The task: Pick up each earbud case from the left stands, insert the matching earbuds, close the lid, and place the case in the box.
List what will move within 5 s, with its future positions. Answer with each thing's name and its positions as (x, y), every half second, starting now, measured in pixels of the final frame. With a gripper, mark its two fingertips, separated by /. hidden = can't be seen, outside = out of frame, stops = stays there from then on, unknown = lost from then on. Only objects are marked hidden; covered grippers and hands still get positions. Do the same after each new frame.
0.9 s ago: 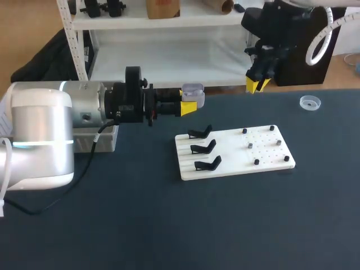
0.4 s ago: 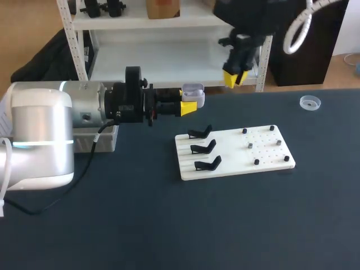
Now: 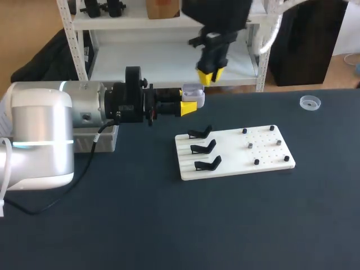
small earbud: (210, 84) (195, 91) (193, 92) (192, 94) stops
robot's right gripper: (207, 83)/(212, 81) (191, 90)/(196, 87) (191, 92)/(196, 89) (188, 93)/(194, 91) (188, 95)/(194, 93) (188, 97)/(195, 94) (185, 96)/(194, 92) (185, 96)/(194, 92) (184, 97)/(195, 92) (183, 97)/(196, 92) (183, 92)/(194, 87)

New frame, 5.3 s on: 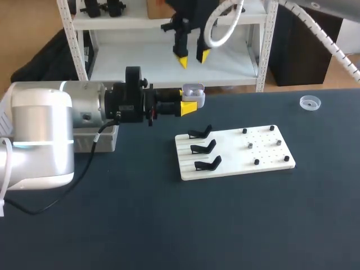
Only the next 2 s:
lavender earbud case: (193, 96) (193, 96) (193, 98) (169, 83) (144, 68)
robot's left gripper: (195, 99)/(196, 104) (195, 99)/(196, 104) (195, 99)/(196, 104) (186, 87)/(187, 93) (101, 58)/(104, 64)
robot's right gripper: (186, 66)/(200, 61) (195, 78)/(209, 75) (197, 88)/(211, 85) (215, 77)/(232, 75) (233, 98)/(268, 95)

